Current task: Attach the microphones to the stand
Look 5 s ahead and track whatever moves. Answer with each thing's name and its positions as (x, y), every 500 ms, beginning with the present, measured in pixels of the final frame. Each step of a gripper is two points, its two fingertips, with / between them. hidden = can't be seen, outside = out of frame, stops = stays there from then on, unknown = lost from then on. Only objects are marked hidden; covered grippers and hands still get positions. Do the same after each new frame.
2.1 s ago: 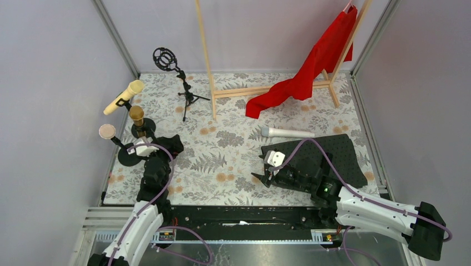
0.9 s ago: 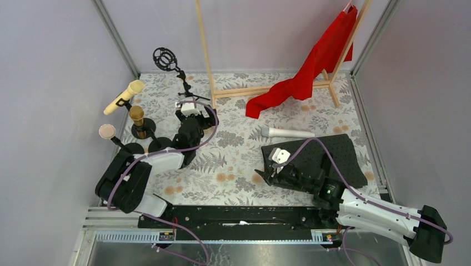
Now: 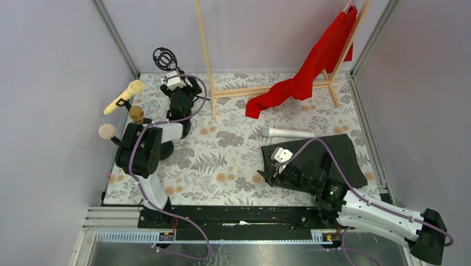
black tripod microphone stand with shock mount: (181, 83) (181, 83) (178, 87) (176, 100) (182, 119) (199, 129) (211, 133) (219, 133) (225, 133) stops
white microphone: (288, 133) (288, 133) (288, 133) (288, 133) (288, 133) (288, 133) (288, 133) (288, 133) (288, 133) (288, 128) (289, 117)
robot's left gripper: (176, 84)/(193, 78) (174, 75)/(188, 70) (179, 75)/(184, 73) (177, 85)/(182, 83) (183, 104)/(187, 102) (211, 118)/(215, 118) (220, 124)/(225, 125) (232, 125)/(236, 128) (237, 127)/(245, 134) (223, 126)/(240, 136) (206, 127)/(224, 133)
robot's right gripper: (257, 170)/(266, 156) (258, 172)/(267, 158) (260, 171)/(269, 158) (266, 160)/(278, 150) (281, 141)/(295, 138) (269, 138)/(280, 128) (270, 143)/(274, 128) (272, 139)/(275, 125) (270, 140)/(273, 129) (269, 137)/(271, 128) (268, 116)/(275, 108)

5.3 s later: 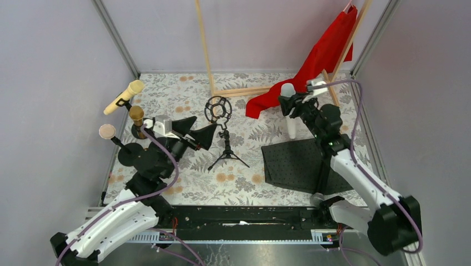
white microphone: (289, 110) (286, 114) (288, 118) (290, 120) (291, 120) (291, 120) (290, 121) stops
robot's left gripper: (198, 116)/(216, 123) (237, 119)/(251, 138) (268, 126)/(281, 149) (279, 135)/(283, 144) (278, 136)/(282, 144) (280, 136)/(283, 144) (278, 137)/(282, 145) (272, 135)/(280, 149) (242, 153)/(252, 166) (218, 145)/(235, 154) (211, 128)/(225, 133)
robot's right gripper: (279, 96)/(289, 92) (287, 97)/(291, 94) (296, 101)/(295, 98) (296, 105)/(294, 101) (294, 110)/(296, 104) (284, 117)/(290, 108) (282, 120)/(286, 111) stops

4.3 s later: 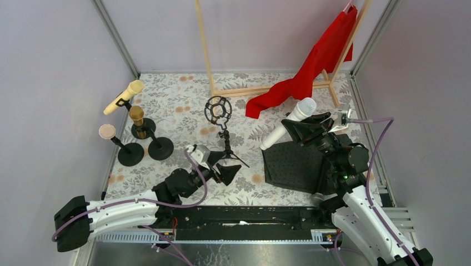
white microphone: (288, 123) (288, 123) (287, 123) (282, 107) (270, 96) (242, 96) (238, 100) (233, 103) (230, 107) (229, 110) (227, 114)
robot's left gripper: (227, 152)/(241, 164) (210, 133)/(226, 139) (217, 124)/(227, 128) (224, 124)/(228, 125) (227, 125)/(229, 125) stops
robot's right gripper: (283, 118)/(287, 113) (282, 119)/(286, 114) (282, 118)/(286, 113) (276, 107)/(281, 100) (260, 91)/(264, 81) (233, 99)/(236, 89) (227, 100)/(230, 90) (223, 104)/(227, 94) (220, 109)/(224, 100) (219, 112)/(222, 103) (218, 121)/(223, 106)

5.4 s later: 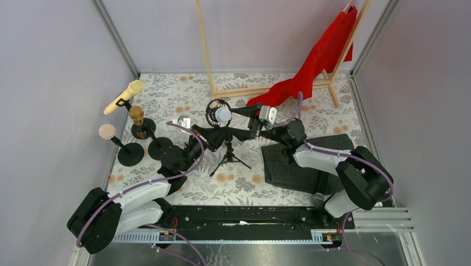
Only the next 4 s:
black tripod microphone stand with shock mount: (227, 136) (219, 136) (198, 130) (180, 123) stops
white microphone: (222, 115) (214, 114) (192, 108) (170, 100) (163, 98) stops
robot's left gripper: (228, 127)/(229, 127) (222, 126)/(223, 127) (200, 118)/(202, 118) (178, 107)/(180, 106) (174, 105)/(184, 102) (172, 108)/(186, 104) (172, 124)/(185, 116) (181, 139)/(196, 132) (200, 148)/(217, 148)
robot's right gripper: (223, 126)/(228, 109) (244, 140)/(251, 122) (257, 154)/(265, 138) (260, 156)/(269, 141) (260, 158)/(269, 142) (260, 158)/(269, 142) (261, 155)/(272, 141) (269, 148)/(284, 139) (280, 150)/(300, 145)

